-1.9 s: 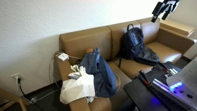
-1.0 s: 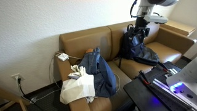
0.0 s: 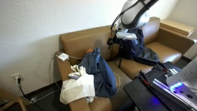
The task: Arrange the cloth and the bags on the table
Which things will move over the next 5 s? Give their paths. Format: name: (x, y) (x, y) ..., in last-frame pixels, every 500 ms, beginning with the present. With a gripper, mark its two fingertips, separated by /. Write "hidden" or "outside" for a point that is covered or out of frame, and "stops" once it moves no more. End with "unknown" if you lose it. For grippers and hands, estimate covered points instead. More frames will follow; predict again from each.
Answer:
blue jeans: (99, 73) (99, 73) (99, 73) (99, 73) (99, 74) (99, 73) (102, 63) (106, 51) (111, 39) (117, 28) (123, 28)
gripper: (118, 50)/(109, 49) (109, 54)/(100, 54) (105, 54)/(97, 52) (100, 57)/(93, 54) (98, 57)/(92, 55) (95, 54)/(94, 53) (96, 31)/(95, 31) (101, 14)/(101, 13) (109, 3)/(108, 2) outside outside

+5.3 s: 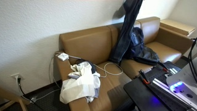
blue jeans: (127, 27) (138, 28) (137, 28) (143, 35) (142, 37) (139, 40) (136, 43) (135, 49) (135, 55) stops
gripper: outside outside outside (175, 4)/(175, 3) (171, 9)/(173, 6) (167, 11)/(170, 8) (158, 19)/(162, 13) (162, 20)/(166, 15) (153, 22)/(156, 17) (147, 21)/(149, 16) (140, 22)/(141, 19)

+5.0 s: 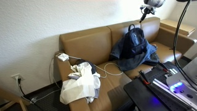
navy backpack: (133, 44) (133, 44) (133, 44) (133, 44) (133, 44) (133, 44) (133, 43) (129, 40) (124, 38) (121, 48) (116, 55)
gripper: (140, 22)/(141, 19) (141, 19)/(140, 16) (137, 22)/(135, 19) (133, 28)/(131, 23) (132, 28)/(131, 23) (130, 26)/(130, 24) (131, 25)/(131, 25) (130, 20)/(130, 19) (122, 17)/(121, 17) (121, 31)/(120, 31) (112, 42)/(112, 41)

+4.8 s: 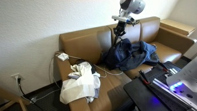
navy backpack: (119, 54) (111, 56) (106, 57) (104, 59) (101, 59) (98, 58) (98, 59) (99, 60) (100, 60) (100, 60) (103, 61)
gripper: (116, 40)/(116, 40) (105, 40)/(104, 39) (97, 30)/(96, 29) (99, 38)/(98, 38) (87, 38)/(87, 38) (82, 39)/(81, 38) (83, 40)/(81, 39) (89, 44)/(84, 41) (92, 44)/(86, 42) (90, 33)/(84, 30) (96, 11)/(90, 7)

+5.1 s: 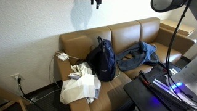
gripper: (98, 8)/(93, 4) outside outside (133, 5)/(132, 3) (142, 17)/(144, 16) (144, 28)/(147, 27) (140, 33)/(145, 31) (149, 41)/(155, 40) (148, 42)/(154, 40) (146, 45)/(153, 45) (147, 48)/(154, 48)

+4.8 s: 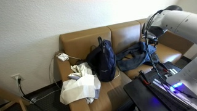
blue jeans: (137, 56) (137, 56) (137, 56) (137, 56) (138, 56) (138, 52) (139, 49) (139, 45) (135, 42) (131, 39) (128, 36)
gripper: (148, 47)/(154, 47) (147, 48)/(154, 48) (139, 53)/(145, 52) (147, 56)/(152, 55) (150, 54)/(151, 54) (148, 42)/(149, 42) (149, 30)/(150, 30) (143, 29)/(143, 29) (138, 24)/(138, 24) (136, 24)/(137, 24) (133, 10)/(134, 10)

